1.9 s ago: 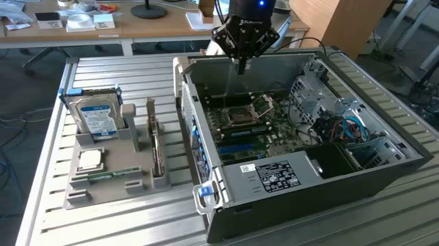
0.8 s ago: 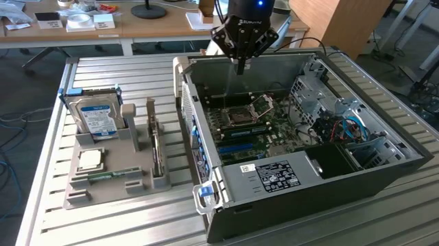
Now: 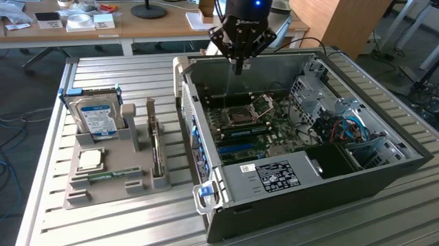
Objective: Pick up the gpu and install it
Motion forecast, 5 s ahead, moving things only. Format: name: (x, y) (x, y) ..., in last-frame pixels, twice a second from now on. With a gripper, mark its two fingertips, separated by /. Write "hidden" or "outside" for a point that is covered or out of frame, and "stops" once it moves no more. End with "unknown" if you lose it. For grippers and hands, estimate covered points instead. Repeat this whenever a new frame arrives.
gripper: (235, 73)/(235, 73) (234, 73)/(234, 73) (233, 73)/(232, 73) (231, 73)/(231, 73) (230, 73)/(230, 73) (229, 73)/(229, 74) (228, 74)/(228, 74) (227, 74)/(227, 74) stops

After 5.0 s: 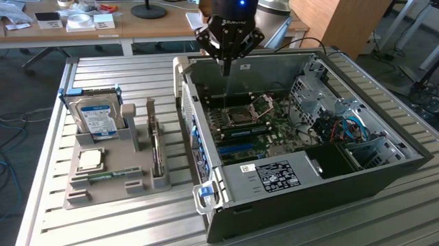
gripper: (224, 74)/(224, 74) (222, 74)/(221, 74) (220, 74)/(220, 74) (219, 75)/(218, 75) (217, 75)/(217, 75) (215, 75)/(215, 75) (214, 75)/(214, 75) (212, 75)/(212, 75) (211, 75)/(211, 75) stops

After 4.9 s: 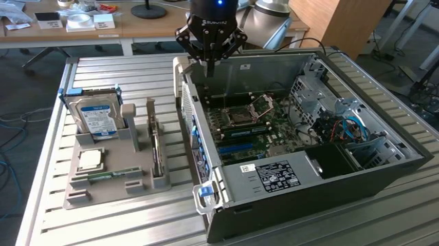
gripper: (208, 76)/(208, 76) (206, 76)/(206, 76) (205, 76)/(205, 76) (203, 76)/(203, 76) (201, 76)/(201, 76) (200, 76)/(199, 76) (198, 77)/(198, 77) (196, 77)/(196, 77) (195, 77)/(194, 77) stops

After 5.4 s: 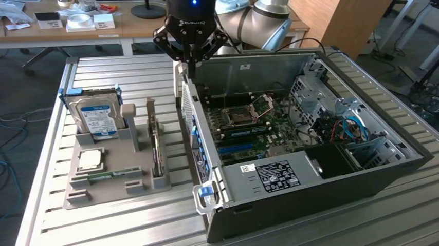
gripper: (191, 77)/(190, 77) (189, 77)/(189, 77) (187, 78)/(187, 78) (186, 78)/(186, 78) (185, 78)/(184, 78) (183, 78)/(183, 78) (182, 78)/(182, 78) (181, 78)/(180, 78) (179, 78)/(179, 78) stops

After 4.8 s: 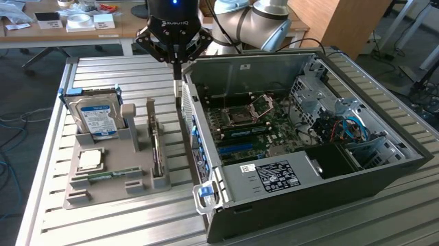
gripper: (177, 79)/(177, 79) (176, 79)/(175, 79) (174, 79)/(174, 79) (173, 79)/(172, 79) (171, 79)/(171, 79) (170, 79)/(169, 79) (168, 79)/(168, 79) (167, 80)/(167, 80) (166, 80)/(166, 80) stops

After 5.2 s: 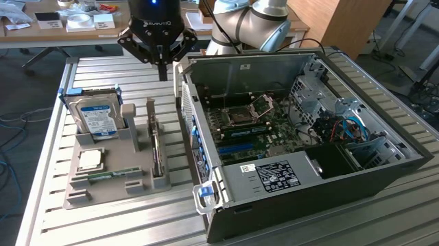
gripper: (163, 80)/(163, 80) (162, 80)/(162, 80) (162, 80)/(161, 80) (160, 80)/(160, 80) (158, 80)/(158, 80) (156, 81)/(156, 81) stops

